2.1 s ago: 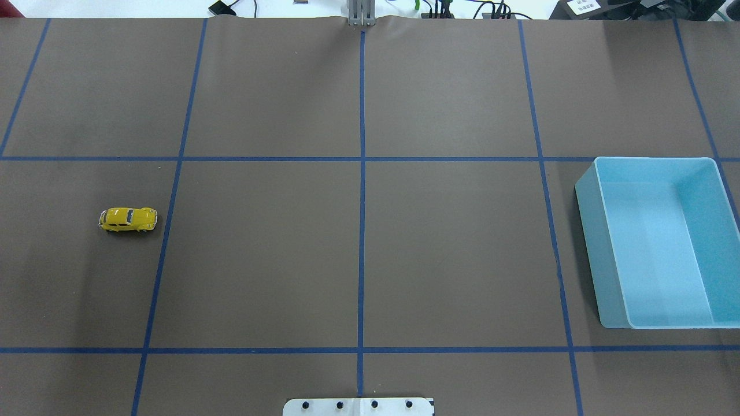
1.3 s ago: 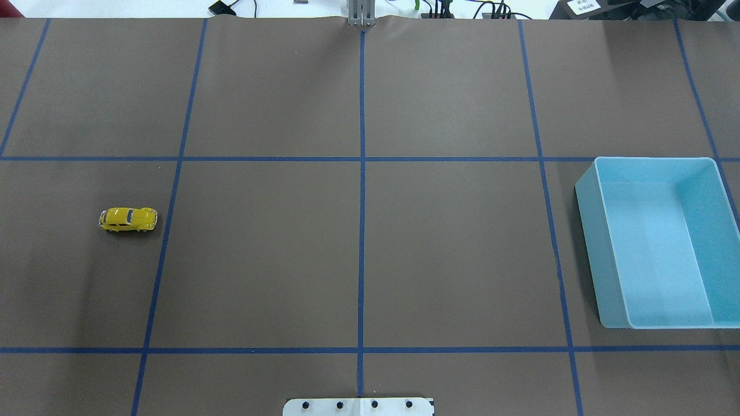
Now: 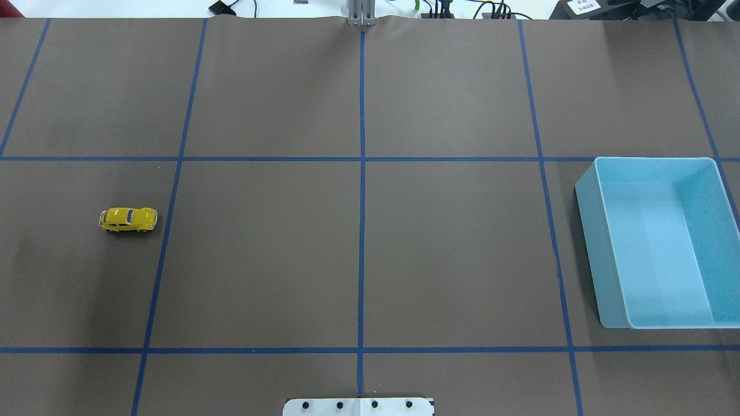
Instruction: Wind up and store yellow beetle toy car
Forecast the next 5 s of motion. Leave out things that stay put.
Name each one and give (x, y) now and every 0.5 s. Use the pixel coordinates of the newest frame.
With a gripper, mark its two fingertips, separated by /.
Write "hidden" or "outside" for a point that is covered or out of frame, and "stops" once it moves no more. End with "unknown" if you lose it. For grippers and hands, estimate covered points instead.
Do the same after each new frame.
robot's left gripper: outside outside (37, 157)/(54, 189) (68, 173)/(73, 213) (89, 186)/(78, 231) (102, 181)/(89, 224) (104, 180)/(93, 220) (112, 180)/(102, 220) (127, 193)/(116, 233) (128, 202)/(117, 240) (128, 207)/(120, 238)

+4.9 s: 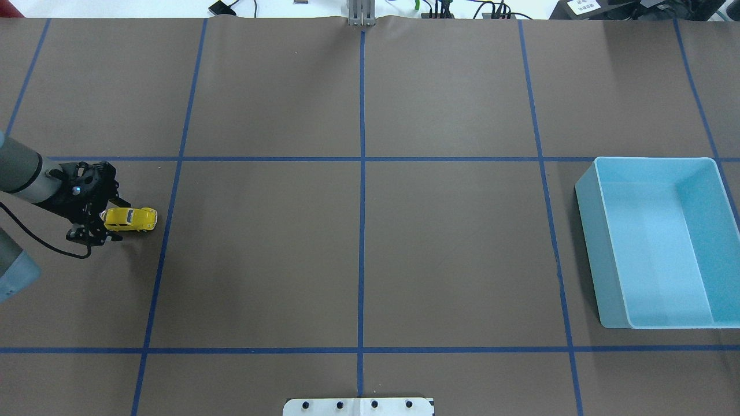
yellow beetle toy car: (128, 220) (131, 216) (129, 213) (136, 215) (137, 219) (138, 224) (137, 228) (132, 232) (121, 235) (112, 236) (105, 237)
robot's left gripper: (128, 206)/(119, 239) (130, 210)/(125, 229) (129, 203)/(123, 223) (136, 205)/(131, 225) (143, 212)/(137, 232) (142, 217)/(136, 236) (139, 220)/(133, 239) (133, 223)/(127, 243) (121, 227)/(115, 247) (113, 227)/(107, 247) (106, 229)/(100, 248)

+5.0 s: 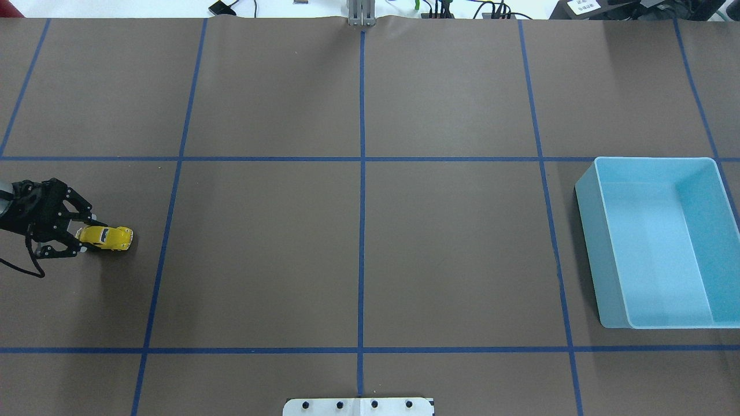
yellow beetle toy car: (104, 237) (102, 236) (100, 236) (98, 236) (98, 236) (98, 236) (98, 236) (98, 236) (96, 234) (93, 231) (93, 221)
robot's left gripper: (106, 229)/(99, 248) (102, 227)/(95, 246) (91, 219)/(79, 257) (87, 218)/(74, 259) (85, 211)/(74, 252) (86, 203)/(77, 244) (91, 203)/(81, 244) (100, 210)/(90, 251) (105, 222)/(93, 262) (104, 230)/(98, 253) (98, 211)/(93, 232)

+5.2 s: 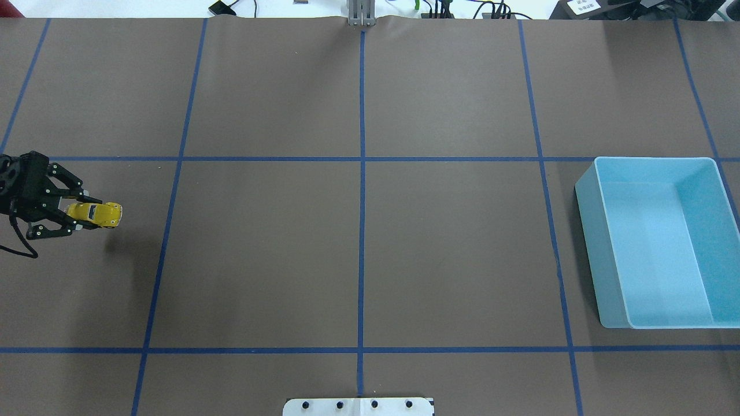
yellow beetle toy car: (95, 214) (143, 204) (200, 209) (217, 216) (213, 221) (203, 227) (187, 231) (170, 231) (164, 228) (160, 227) (154, 231)
robot's left gripper: (100, 205)/(96, 226) (140, 195)/(136, 217) (206, 199)/(201, 220) (226, 208)/(221, 228) (218, 215)/(213, 234) (210, 218)/(205, 237) (194, 223)/(188, 243) (177, 223)/(172, 243) (171, 220)/(165, 240) (167, 219)/(162, 239) (162, 223)/(157, 243)

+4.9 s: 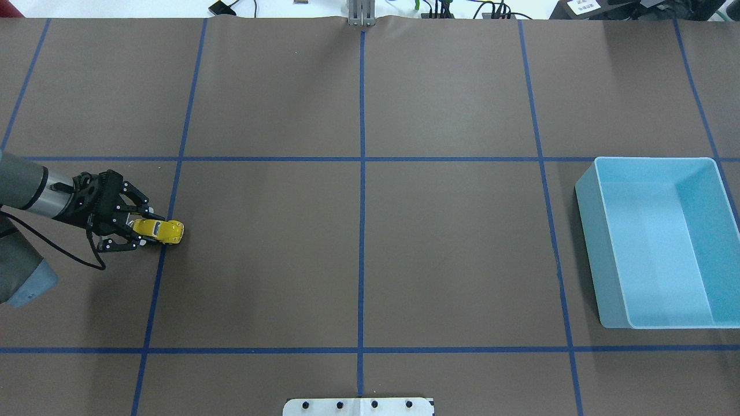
yellow beetle toy car: (156, 230) (145, 234) (135, 236) (129, 238) (135, 240) (224, 239) (306, 237) (348, 236) stops
robot's left gripper: (163, 222)/(158, 242) (152, 226)/(147, 245) (142, 228)/(137, 248) (132, 231)/(127, 250) (125, 219)/(116, 256) (121, 216)/(111, 257) (113, 200)/(108, 241) (85, 173)/(87, 212) outside outside outside

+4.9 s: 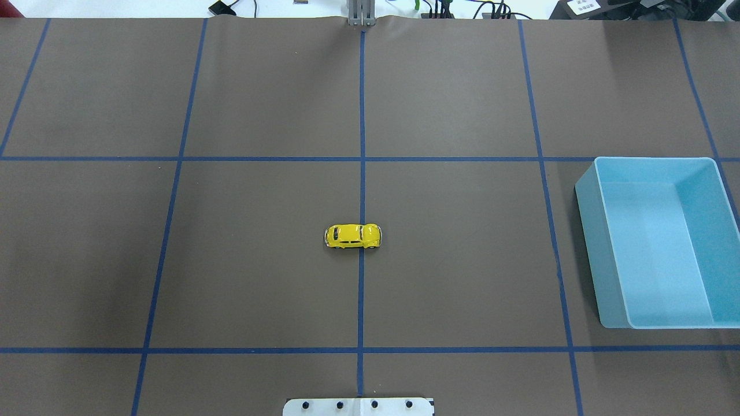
robot's right gripper: outside outside outside (625, 123)/(661, 102) (555, 107)/(584, 85) (498, 139)/(519, 108) (463, 166)/(475, 124) (417, 189)/(422, 148) (370, 225)/(371, 185) (367, 247)/(362, 207) (375, 255)/(368, 216)

